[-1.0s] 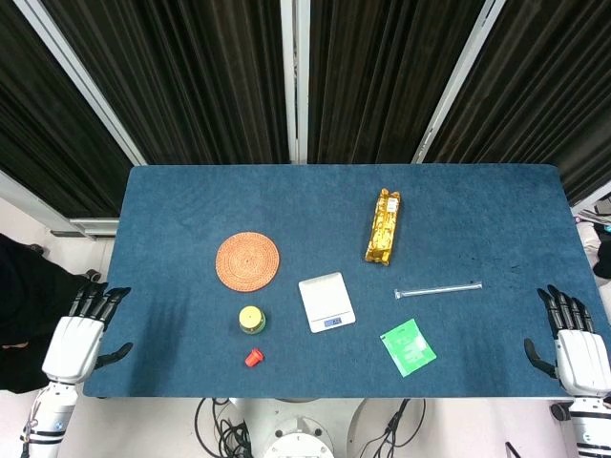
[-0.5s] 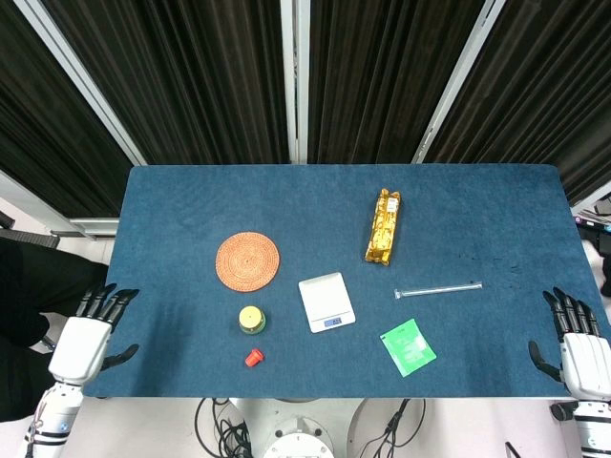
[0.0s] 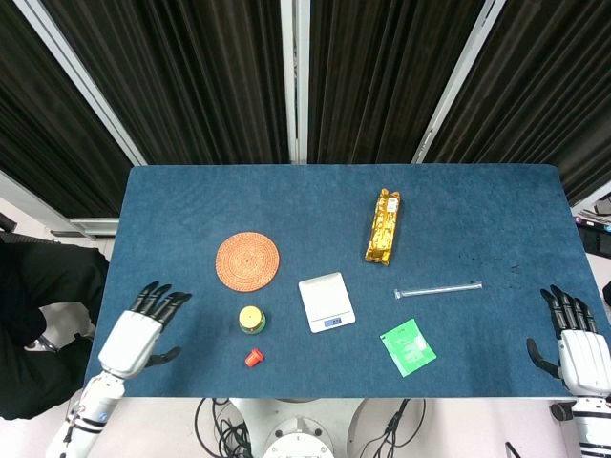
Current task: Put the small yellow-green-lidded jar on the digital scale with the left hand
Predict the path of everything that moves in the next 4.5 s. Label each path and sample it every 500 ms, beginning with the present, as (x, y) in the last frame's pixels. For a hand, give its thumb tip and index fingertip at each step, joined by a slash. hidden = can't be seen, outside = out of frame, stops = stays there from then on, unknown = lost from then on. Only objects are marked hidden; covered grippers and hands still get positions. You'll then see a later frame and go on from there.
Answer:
small yellow-lidded green jar: (252, 320) (252, 320) (252, 320) (252, 320) (258, 319) (302, 308) (322, 297) (331, 293) stops
left robot hand: (180, 348)/(191, 295) (226, 349)/(248, 300) (256, 347)/(287, 302) (249, 343)/(275, 304) (259, 336)/(271, 309) (302, 326)/(318, 297) (320, 315)/(340, 286) (329, 311)/(361, 277) (331, 308)/(360, 269) (215, 316)/(220, 264)
right robot hand: (530, 339)/(541, 290) (529, 337)/(540, 288) (532, 338)/(543, 287) (532, 339)/(543, 288) (534, 338)/(545, 288) (537, 338)/(551, 288) (544, 337)/(560, 287) (547, 336)/(563, 287) (546, 337)/(562, 288) (532, 341)/(543, 292)

